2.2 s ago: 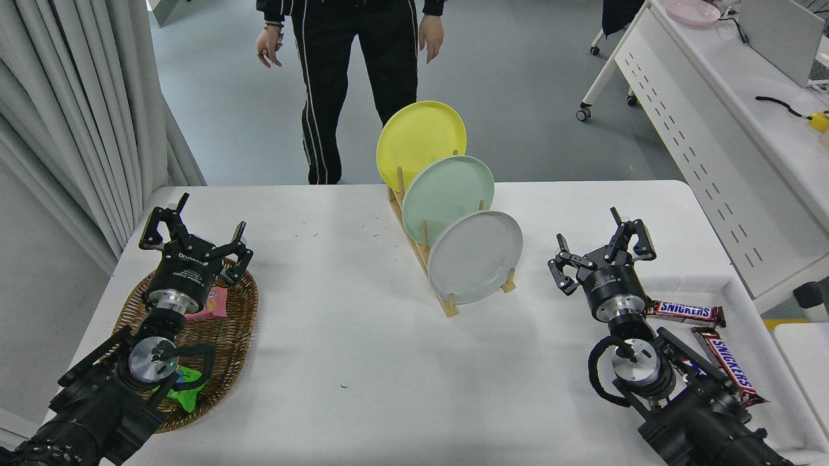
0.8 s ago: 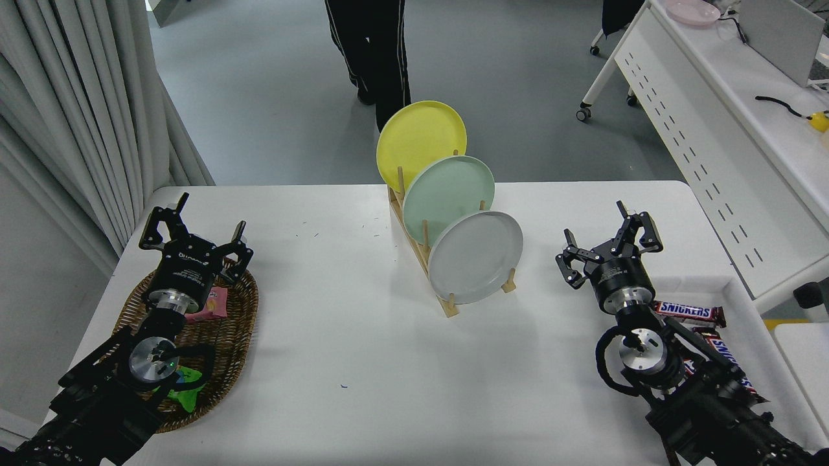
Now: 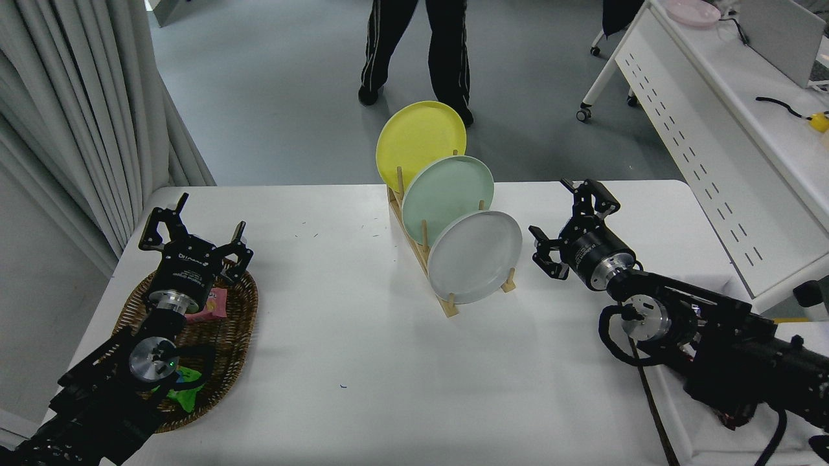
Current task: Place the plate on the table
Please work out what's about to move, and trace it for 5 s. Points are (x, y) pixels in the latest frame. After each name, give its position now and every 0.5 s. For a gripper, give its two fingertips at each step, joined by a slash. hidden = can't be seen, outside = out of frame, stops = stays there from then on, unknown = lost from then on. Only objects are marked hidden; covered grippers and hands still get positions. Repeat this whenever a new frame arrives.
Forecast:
robot's right gripper: (571, 180)/(541, 222) (527, 169)/(507, 219) (517, 164)/(504, 218) (500, 192)/(499, 246) (503, 178)/(502, 231) (487, 175)/(492, 226) (479, 182)/(481, 216) (480, 189)/(481, 219) (478, 195)/(478, 217) stops

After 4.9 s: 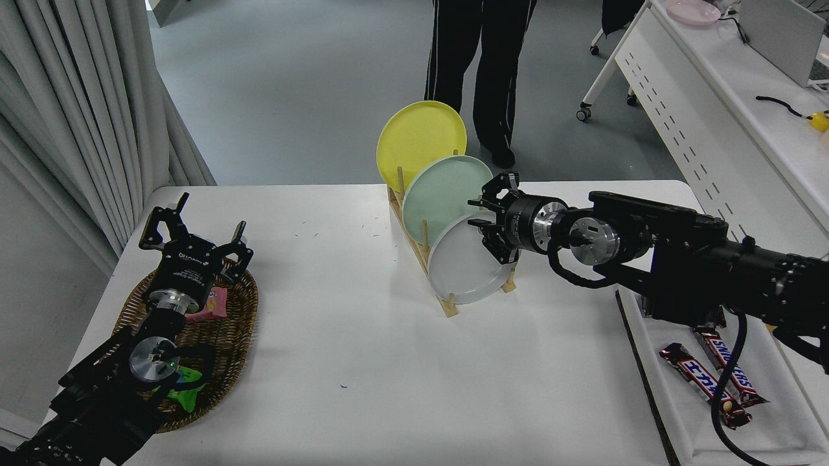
grey plate: (475, 256) (475, 256) (475, 256) (470, 259) (469, 249) (454, 241) (452, 274) (424, 337) (415, 378) (425, 396) (428, 403)
robot's right gripper: (477, 198)/(476, 213) (477, 202)/(477, 212) (477, 203)/(476, 210) (478, 208)/(478, 208) (480, 195)/(480, 195) (471, 183)/(471, 183) (477, 221)/(477, 221) (462, 281)/(462, 281) (456, 338)/(456, 338) (472, 356)/(472, 356) (471, 365)/(471, 365)

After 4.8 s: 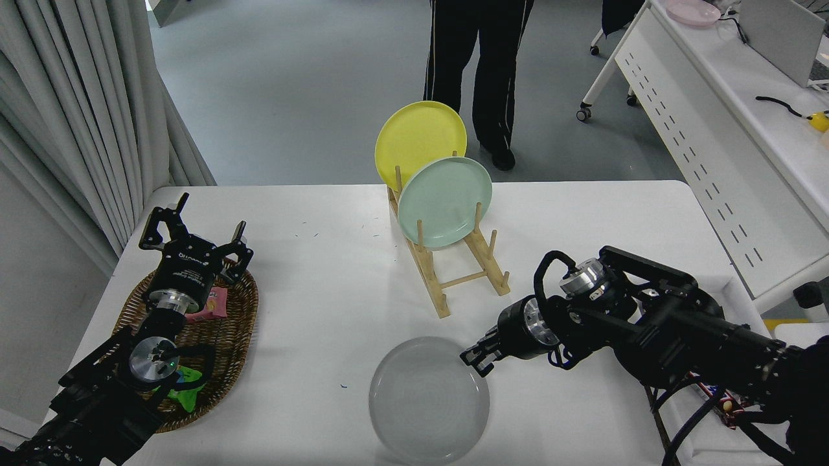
robot's right gripper: (472, 362)/(472, 362) (468, 369)/(468, 369) (467, 372)/(467, 372) (466, 368)/(466, 368) (474, 356)/(459, 372) (472, 329)/(442, 362) (423, 251)/(396, 294) (466, 168)/(428, 209) (559, 163)/(515, 197) (587, 190)/(546, 225) (591, 208)/(550, 242)

